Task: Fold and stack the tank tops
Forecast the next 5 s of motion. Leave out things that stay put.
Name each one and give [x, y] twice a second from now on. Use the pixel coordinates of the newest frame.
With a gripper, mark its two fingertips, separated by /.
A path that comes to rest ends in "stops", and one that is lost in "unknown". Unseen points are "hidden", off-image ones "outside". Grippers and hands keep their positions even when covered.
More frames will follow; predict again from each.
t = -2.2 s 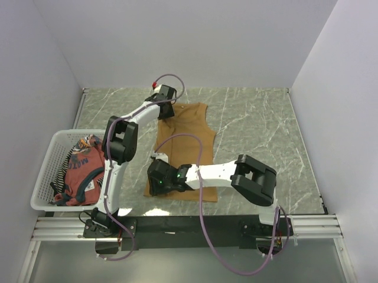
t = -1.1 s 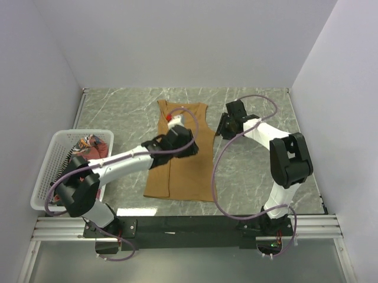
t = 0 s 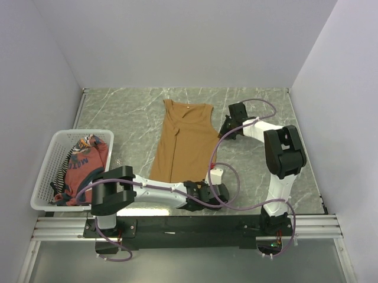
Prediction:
robot's left gripper: [211, 200]/[218, 202] [216, 202]/[217, 202] [216, 204]/[216, 204] [200, 194]/[200, 194] [181, 196]/[181, 196] [174, 201]/[174, 201] [168, 196]/[179, 194] [147, 184]/[158, 178] [147, 196]/[156, 192] [153, 194]/[157, 192] [155, 193]/[156, 193]
robot's right gripper: [220, 137]/[220, 137] [222, 139]/[222, 139] [228, 137]/[228, 137] [217, 127]/[217, 127] [198, 130]/[198, 130] [193, 130]/[193, 130] [190, 127]/[197, 128] [200, 165]/[208, 166] [192, 199]/[200, 200] [189, 204]/[195, 206] [192, 202]/[198, 205]

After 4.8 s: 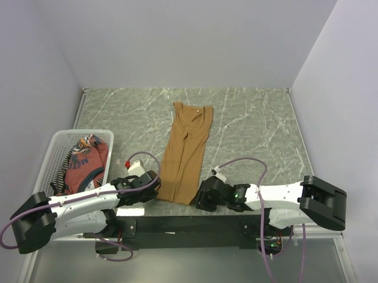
brown tank top: [186, 154] [186, 154] [184, 161] [184, 160] [184, 155] [184, 148] [184, 147] [184, 147] [184, 152] [184, 165] [184, 165]
robot's left gripper: [154, 194]/[155, 193] [156, 193]/[156, 193] [158, 201]/[158, 201] [165, 204]/[165, 204] [164, 169]/[164, 169] [156, 145]/[168, 138] [157, 170]/[166, 166] [160, 177]/[169, 172] [171, 175]/[171, 175] [163, 195]/[173, 191] [142, 143]/[143, 143]
robot's right gripper: [191, 204]/[196, 206] [191, 201]/[197, 203] [198, 204]/[198, 204] [208, 206]/[208, 206] [207, 173]/[207, 173] [197, 136]/[207, 137] [200, 157]/[208, 158] [202, 173]/[210, 175] [205, 175]/[205, 175] [207, 192]/[213, 193] [202, 171]/[206, 171]

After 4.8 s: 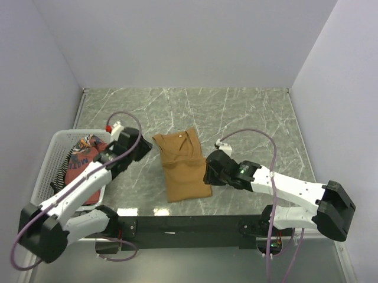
robot's left gripper: [147, 150]/[152, 146] [145, 145]/[145, 145] [157, 136]/[157, 136] [164, 134]/[164, 134] [167, 135]/[167, 135] [163, 129]/[166, 127] [161, 141]/[168, 136] [154, 191]/[162, 186] [162, 196]/[168, 192] [166, 194]/[166, 194] [167, 202]/[167, 202]
robot's right gripper: [204, 179]/[211, 179] [197, 164]/[200, 164] [197, 163]/[200, 163] [199, 164]/[202, 164] [200, 163]/[203, 163] [202, 170]/[207, 170] [208, 185]/[214, 186] [204, 190]/[210, 192] [202, 189]/[207, 191] [205, 190]/[205, 190] [204, 195]/[204, 195]

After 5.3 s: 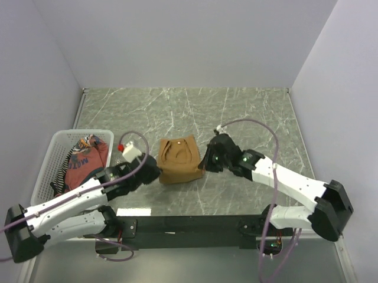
brown tank top: [180, 160] [174, 146] [174, 144] [174, 144] [174, 144] [174, 144] [174, 144] [175, 144] [178, 142] [205, 122] [235, 105]
robot's left gripper: [161, 170]/[161, 170] [151, 126]/[157, 120] [146, 137]/[154, 130] [147, 158]/[153, 153] [151, 164]/[151, 164] [149, 158]/[153, 155] [155, 161]/[158, 159] [155, 160]/[155, 160] [153, 164]/[160, 160] [157, 147]/[165, 143] [158, 152]/[166, 149]
robot's right gripper: [199, 166]/[199, 166] [188, 124]/[194, 126] [193, 139]/[205, 142] [186, 143]/[196, 145] [191, 145]/[191, 145] [191, 144]/[191, 144] [191, 144]/[191, 144] [192, 143]/[192, 143] [196, 138]/[196, 138] [217, 111]/[217, 111] [259, 105]/[259, 105]

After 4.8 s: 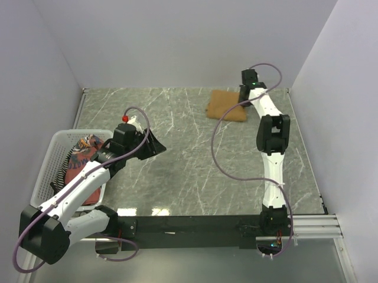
brown tank top: [227, 106] [252, 103] [261, 102] [269, 102] stops
red printed tank top: [83, 171] [83, 171] [83, 171] [83, 171] [83, 171] [83, 171] [84, 167] [79, 127] [135, 121] [200, 150] [201, 163]
black and white striped tank top: [75, 175] [75, 175] [75, 175] [75, 175] [75, 175] [75, 175] [77, 170] [80, 169] stops
robot's left gripper: [157, 151]/[165, 148] [158, 152]/[166, 149] [158, 152]/[165, 150] [157, 152]/[164, 149] [134, 141]/[142, 135] [83, 157]/[87, 143] [87, 152]/[87, 152] [62, 115]/[62, 115] [132, 57]/[132, 57] [142, 86]/[153, 78] [171, 161]/[181, 157]
robot's right gripper: [244, 106]/[244, 106] [268, 100]/[268, 100] [283, 98]/[283, 98] [280, 93]/[295, 96] [234, 92]/[251, 97] [192, 132]/[210, 131] [188, 138]/[205, 136] [188, 136]/[206, 134] [204, 113]/[224, 113] [221, 122]/[242, 125] [232, 162]/[250, 168]

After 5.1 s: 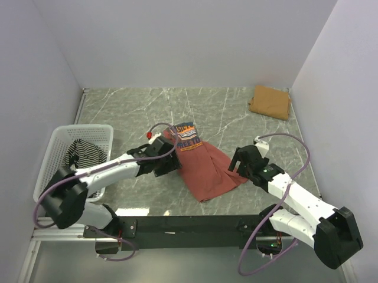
red printed tank top: [201, 163] [198, 160] [181, 145] [177, 142] [177, 142] [176, 135] [182, 124] [196, 120] [204, 120] [207, 121] [210, 121]
robot's left gripper: [168, 171]/[181, 166] [174, 150]/[174, 150] [163, 125]/[170, 121] [147, 137]/[154, 132] [145, 143]/[152, 138] [148, 146]/[154, 142] [155, 158]/[159, 154] [174, 168]/[180, 163] [191, 161]/[198, 157] [205, 162]/[212, 156] [205, 160]/[208, 157]
robot's right gripper: [232, 166]/[250, 172] [233, 173]/[241, 177] [219, 170]/[229, 174] [201, 176]/[209, 179] [196, 178]/[197, 178] [196, 144]/[196, 144] [209, 91]/[209, 91] [221, 56]/[221, 56] [230, 63]/[230, 63] [240, 73]/[240, 73] [249, 75]/[249, 75]

